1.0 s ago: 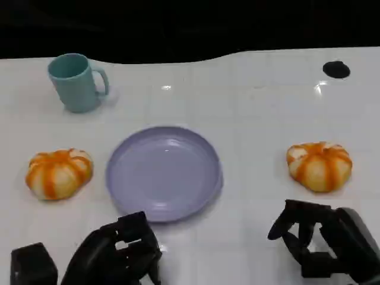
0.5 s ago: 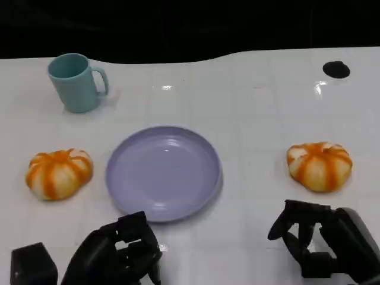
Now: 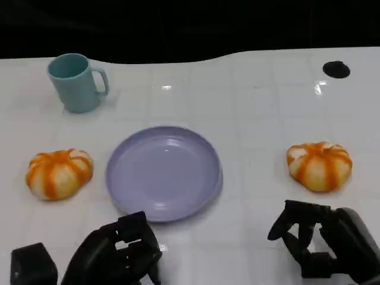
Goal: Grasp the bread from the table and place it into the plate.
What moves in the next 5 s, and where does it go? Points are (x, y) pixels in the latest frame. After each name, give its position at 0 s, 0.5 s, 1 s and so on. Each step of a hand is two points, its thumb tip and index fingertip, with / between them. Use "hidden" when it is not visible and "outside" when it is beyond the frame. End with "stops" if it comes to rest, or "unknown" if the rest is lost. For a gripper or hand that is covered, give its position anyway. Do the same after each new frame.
orange-striped bread roll: (319, 167) (319, 167) (319, 167) (319, 167) (319, 167) (319, 167) (319, 167) (321, 173) (305, 156) (262, 148) (218, 154)
right robot hand: (284, 234)/(270, 238) (278, 221)/(262, 210) (284, 205)/(269, 170) (299, 196)/(284, 143) (308, 195)/(293, 134) (309, 194)/(293, 138) (314, 194)/(296, 151) (305, 191)/(293, 167) (289, 180)/(281, 160) (251, 174)/(242, 155) (210, 181)/(199, 162)

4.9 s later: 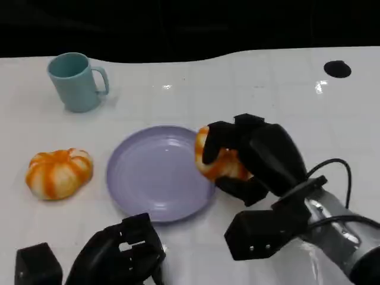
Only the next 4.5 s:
orange-striped bread roll: (225, 154) (192, 152) (173, 177) (171, 182) (170, 188) stops
right robot hand: (217, 181)/(206, 162) (182, 180)/(173, 162) (171, 192)/(144, 148) (192, 191)/(168, 148) (212, 190)/(192, 148) (256, 195)/(240, 180) (289, 208)/(274, 213) (291, 223)/(276, 228) (290, 227)/(274, 232) (289, 229)/(274, 234)

